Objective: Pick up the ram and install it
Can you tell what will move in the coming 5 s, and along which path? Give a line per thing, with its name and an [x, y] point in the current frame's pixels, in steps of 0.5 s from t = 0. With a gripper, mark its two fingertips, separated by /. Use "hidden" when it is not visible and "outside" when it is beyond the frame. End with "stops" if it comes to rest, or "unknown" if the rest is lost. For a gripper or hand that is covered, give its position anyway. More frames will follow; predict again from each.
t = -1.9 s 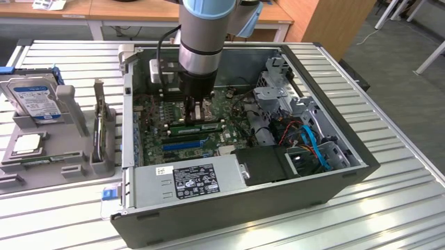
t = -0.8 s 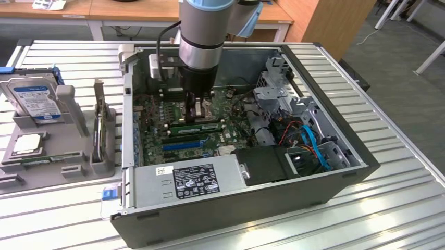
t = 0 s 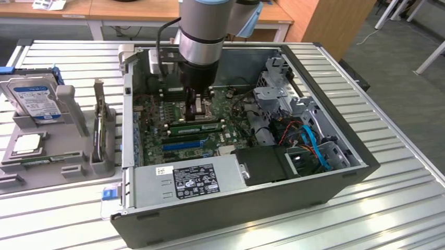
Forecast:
gripper: [189, 121]/[189, 121] [189, 119]/[189, 119] [189, 117]/[189, 117] [189, 116]/[189, 116] [189, 115]/[189, 115] [190, 115]/[190, 115] [192, 115]/[192, 115] [194, 115]/[194, 115] [197, 115]/[197, 115] stops

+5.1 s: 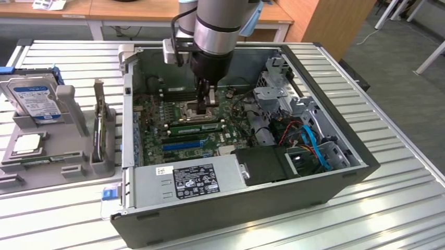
gripper: [200, 114]/[200, 114] [201, 114]/[201, 114] [201, 114]/[201, 114] [201, 113]/[201, 113] [201, 110]/[201, 110] [202, 107]/[202, 107] [202, 103]/[202, 103] [203, 100]/[203, 100] [203, 96]/[203, 96] [203, 93]/[204, 93] [204, 92]/[204, 92]

